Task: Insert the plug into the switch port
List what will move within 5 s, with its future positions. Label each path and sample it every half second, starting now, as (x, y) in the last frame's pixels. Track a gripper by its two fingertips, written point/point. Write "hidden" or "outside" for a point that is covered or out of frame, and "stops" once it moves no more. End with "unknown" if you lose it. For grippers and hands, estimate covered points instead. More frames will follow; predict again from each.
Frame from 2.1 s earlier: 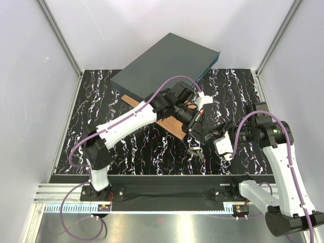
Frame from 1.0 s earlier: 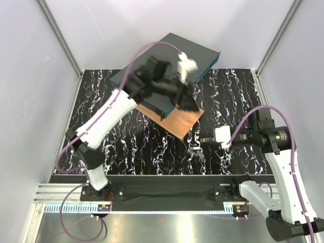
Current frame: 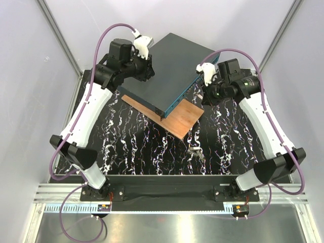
small silver transceiver plug: (201, 97) (198, 92) (196, 91) (195, 91) (195, 92) (195, 92) (195, 92) (195, 91) (194, 91) (191, 91) (188, 91)
robot's right gripper: (205, 102)/(205, 102) (202, 98)/(202, 98) (201, 96)/(201, 96) (199, 97)/(199, 97) (199, 97)/(199, 97) (199, 95)/(199, 95) (198, 96)/(198, 96) (197, 95)/(197, 95) (196, 95)/(196, 95) (194, 93)/(194, 93) (190, 94)/(194, 89)

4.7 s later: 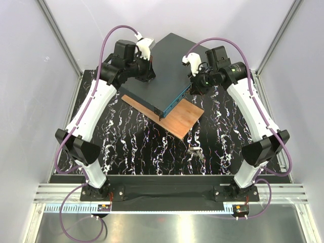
robot's left gripper: (155, 76)/(155, 76) (152, 74)/(152, 74) (152, 74)/(152, 74) (152, 74)/(152, 74) (151, 74)/(151, 74) (152, 74)/(152, 74) (152, 74)/(152, 74) (154, 73)/(154, 73) (149, 70)/(149, 70) (133, 64)/(134, 64) (130, 74)/(137, 82)
robot's right gripper: (192, 92)/(192, 92) (190, 97)/(195, 89) (204, 96)/(204, 96) (197, 93)/(197, 93) (194, 89)/(194, 89) (191, 94)/(191, 94) (192, 93)/(192, 93) (191, 93)/(191, 93) (191, 93)/(191, 93) (192, 95)/(196, 93) (212, 125)/(219, 120)

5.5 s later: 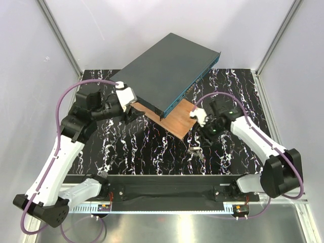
small silver transceiver plug: (195, 148) (195, 148) (195, 148) (195, 148) (195, 148) (195, 148) (195, 149) (213, 108) (216, 72) (211, 72) (202, 83)
robot's left gripper: (141, 101)/(145, 112) (145, 102)/(149, 112) (147, 98)/(151, 109) (147, 98)/(152, 108) (147, 97)/(152, 107) (148, 97)/(152, 107) (148, 97)/(153, 106) (153, 80)/(160, 91) (188, 81)/(195, 96) (201, 73)/(210, 86) (209, 77)/(209, 77)
robot's right gripper: (202, 145)/(206, 140) (192, 148)/(194, 143) (193, 148)/(194, 143) (193, 148)/(194, 142) (195, 147)/(195, 141) (194, 150)/(194, 145) (192, 148)/(192, 148) (210, 104)/(210, 104) (215, 71)/(215, 71) (211, 72)/(211, 72) (209, 77)/(212, 73)

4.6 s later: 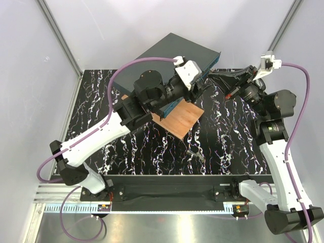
small silver transceiver plug: (211, 72) (201, 85) (191, 101) (191, 110) (195, 112) (197, 114) (198, 115) (201, 113) (207, 106) (204, 97) (201, 89)
robot's left gripper: (203, 72)/(211, 83) (208, 77)/(208, 77) (184, 101)/(184, 101) (193, 112)/(193, 113) (194, 108)/(193, 108) (195, 110)/(195, 110) (197, 112)/(197, 112) (198, 110)/(196, 114) (169, 73)/(175, 88) (159, 68)/(161, 70) (165, 78)/(165, 78)
robot's right gripper: (210, 73)/(210, 73) (208, 78)/(214, 72) (208, 94)/(217, 75) (202, 121)/(206, 105) (201, 125)/(205, 113) (197, 121)/(201, 110) (197, 119)/(199, 112) (198, 116)/(199, 115) (209, 110)/(211, 108) (206, 101)/(208, 100) (202, 92)/(203, 91)

